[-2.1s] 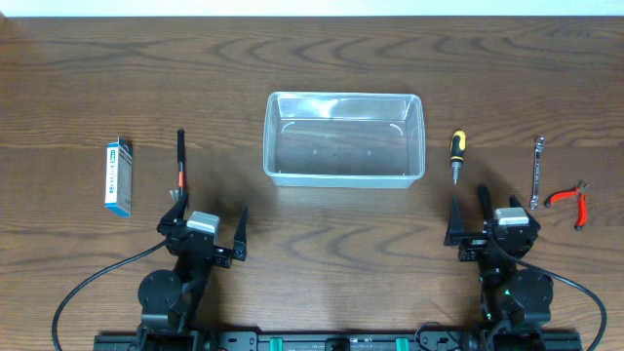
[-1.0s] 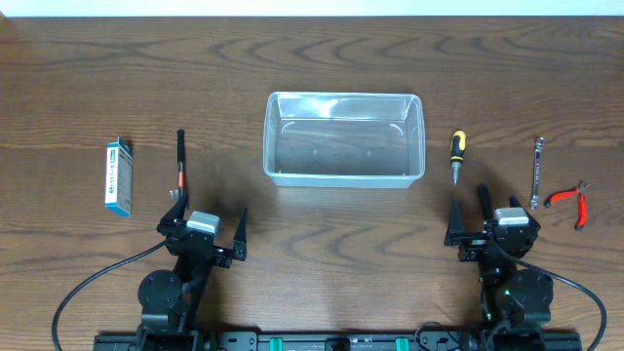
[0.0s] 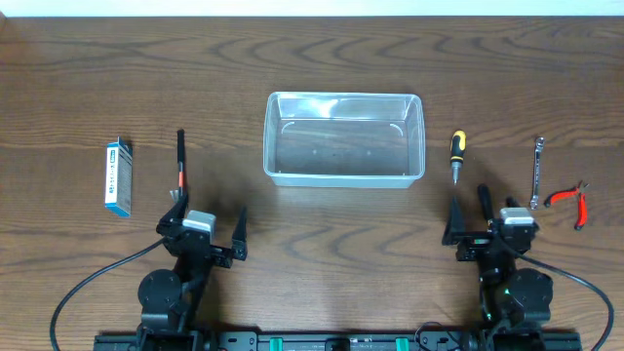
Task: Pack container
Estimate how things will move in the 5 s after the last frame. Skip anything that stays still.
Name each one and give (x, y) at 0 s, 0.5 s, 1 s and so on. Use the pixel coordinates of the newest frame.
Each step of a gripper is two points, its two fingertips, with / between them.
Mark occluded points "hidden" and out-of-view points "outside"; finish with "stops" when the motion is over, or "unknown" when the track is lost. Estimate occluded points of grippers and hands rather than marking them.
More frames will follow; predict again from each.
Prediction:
robot's left gripper: (192, 197)/(243, 209) (165, 206)/(221, 207) stops
robot's right gripper: (452, 200)/(504, 199) (451, 219)/(504, 221) (461, 186)/(516, 196) (471, 155)/(522, 172) (453, 154)/(499, 166) (436, 156)/(479, 163) (435, 154)/(473, 159) (439, 157)/(468, 161) (440, 165)/(467, 169) (444, 165)/(462, 168) (449, 164)/(457, 166)

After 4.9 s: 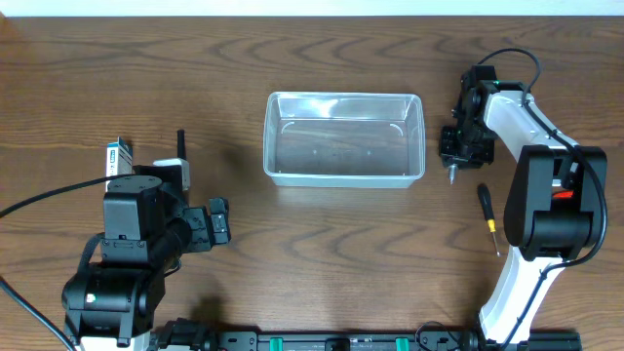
stubby yellow and black screwdriver: (454, 155) (454, 150) (458, 129) (408, 98) (348, 143) (342, 164) stops
robot's right gripper: (447, 165)/(459, 167) (449, 159)/(457, 160) (454, 134)/(462, 135) (375, 120)/(380, 112) (350, 162)/(353, 155) (343, 171)/(356, 137) (448, 105)/(506, 94) (493, 185)/(556, 199) (463, 215)/(515, 227) (464, 211)/(512, 213) (463, 203)/(509, 201)

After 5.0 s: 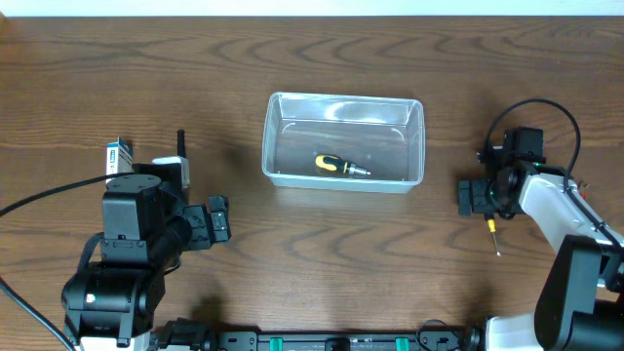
slim black screwdriver with yellow collar: (489, 216) (489, 216) (489, 216) (488, 217) (483, 218) (482, 218) (478, 200) (460, 126) hidden hidden (360, 162)
robot's right gripper: (463, 203)/(509, 201) (461, 202)/(499, 201) (463, 208)/(495, 209) (464, 212)/(494, 214) (473, 213)/(486, 214) (480, 213)/(484, 213) (482, 206)/(486, 207) (411, 115)/(415, 112) (351, 142)/(352, 138) (345, 175)/(358, 140) (422, 78)/(478, 60)

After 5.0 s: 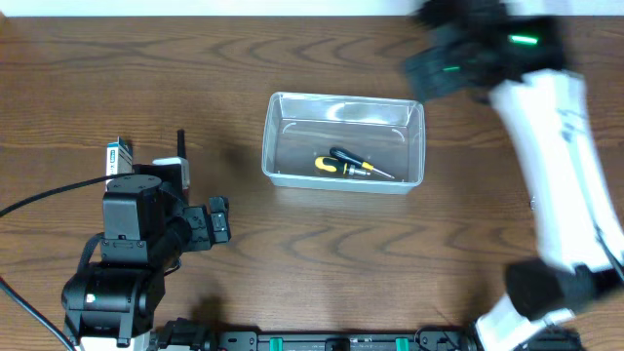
silver wrench: (537, 173) (537, 173) (537, 173) (537, 173) (537, 173) (536, 173) (529, 170) (498, 147) (392, 84) (355, 140) (354, 148)
robot's right gripper: (422, 78)/(478, 60) (564, 131)/(620, 157) (523, 165)/(571, 180) (508, 177)/(553, 190) (511, 181)/(546, 191) (523, 185)/(535, 188) (527, 186)/(529, 186) (512, 163)/(513, 163) (386, 107)/(387, 106) (367, 152)/(368, 151) (372, 151)/(375, 142)

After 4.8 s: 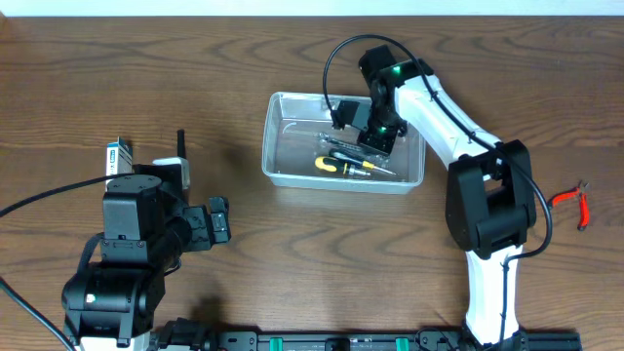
robot's right gripper: (367, 153)/(370, 146) (381, 103)/(393, 91) (552, 83)/(617, 109) (590, 147)/outside (537, 170)/(575, 203) (533, 176)/(568, 208) (544, 184)/(577, 218) (548, 190)/(573, 215) (557, 198)/(564, 205) (559, 200)/(560, 200) (533, 137)/(534, 137)

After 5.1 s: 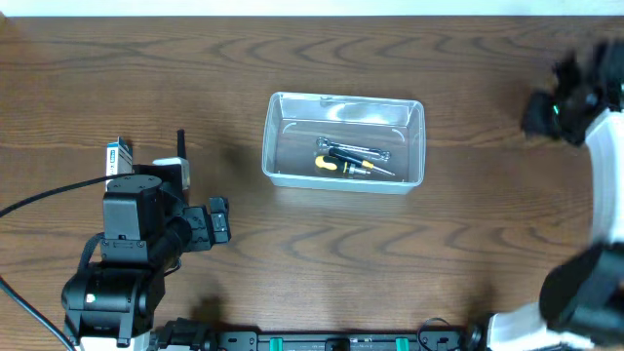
red-handled pliers: hidden (386, 93) (363, 132) (361, 149) stops
robot's left gripper: (170, 205)/(224, 203) (170, 205)/(224, 203) (169, 205)/(224, 203) (170, 206)/(224, 204) (136, 189)/(198, 182) (141, 162)/(192, 160) (156, 190)/(201, 193) (165, 204)/(208, 206) (172, 203)/(200, 204) (179, 202)/(193, 202) (184, 200)/(188, 200)
robot's right gripper: (525, 114)/(526, 114) (390, 114)/(390, 113) (368, 153)/(368, 152) (367, 165)/(377, 152) (401, 71)/(447, 40) (535, 58)/(599, 60) stops

